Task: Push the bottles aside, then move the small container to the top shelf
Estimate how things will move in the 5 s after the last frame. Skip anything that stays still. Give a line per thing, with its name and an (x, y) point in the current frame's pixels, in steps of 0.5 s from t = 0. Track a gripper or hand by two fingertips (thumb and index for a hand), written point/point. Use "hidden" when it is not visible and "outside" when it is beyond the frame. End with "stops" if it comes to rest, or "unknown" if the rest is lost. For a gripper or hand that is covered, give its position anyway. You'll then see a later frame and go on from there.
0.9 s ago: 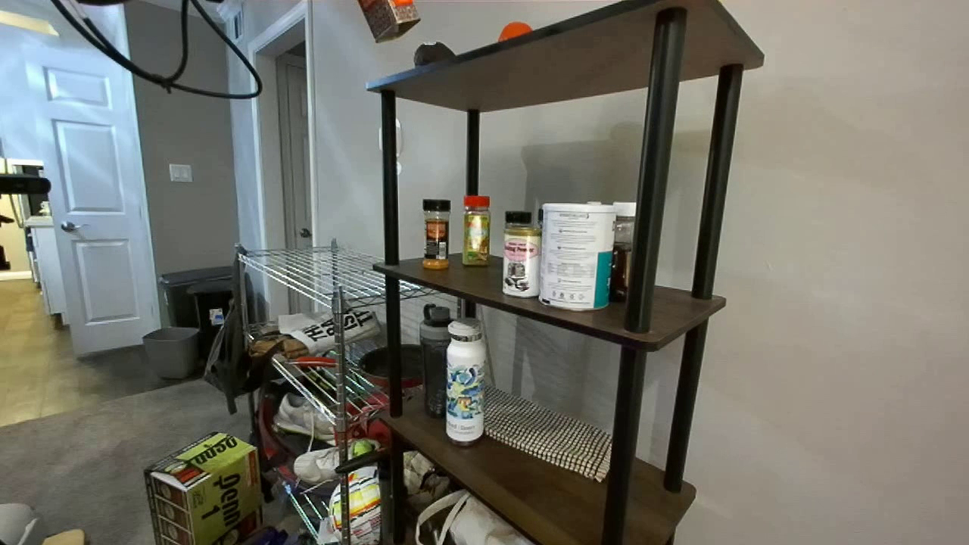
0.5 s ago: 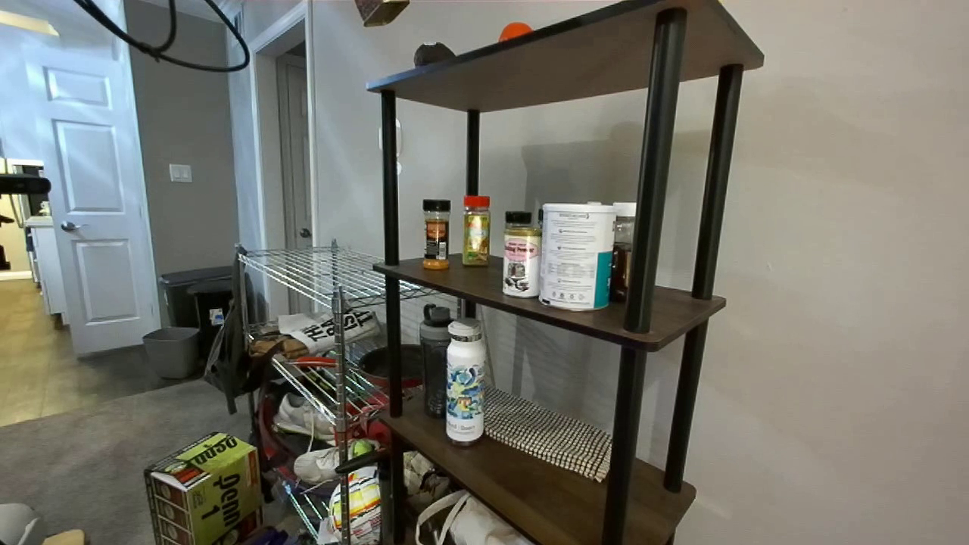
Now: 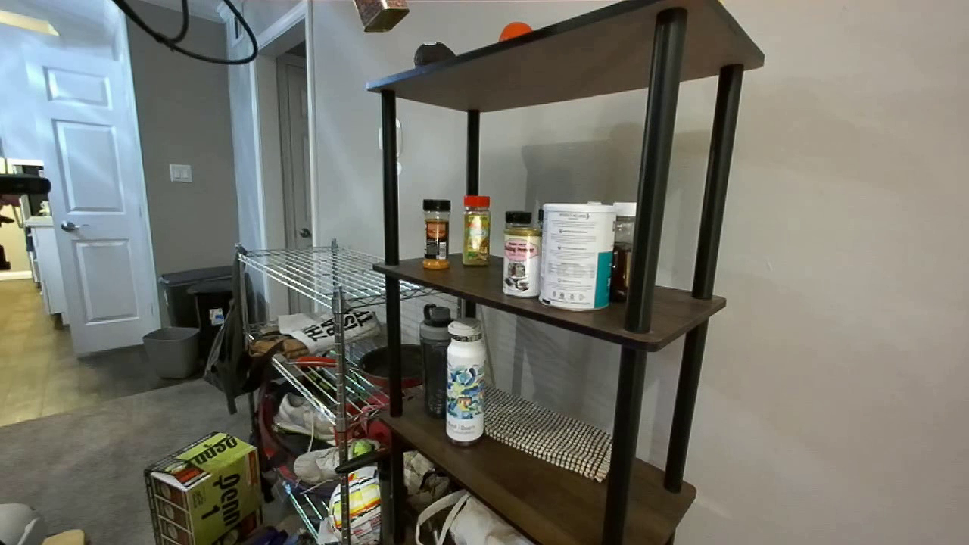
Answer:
small orange spice tin: (380, 5) (389, 14) (404, 22) (420, 30) (434, 33) (444, 35) stops
human hand: outside (29, 204)/(41, 218) (34, 211)/(53, 226) (40, 218)/(65, 234) (41, 223)/(70, 240) (38, 227)/(69, 245) (31, 227)/(63, 242) (14, 230)/(39, 243) (3, 227)/(15, 230) outside outside
gripper: outside outside/(376, 2) outside/(384, 21) (425, 5)/(404, 26) (447, 15)/(425, 33) (457, 14)/(435, 31) (459, 8)/(430, 30) (459, 6)/(432, 26) outside/(441, 15) outside/(409, 11) (406, 6)/(383, 17)

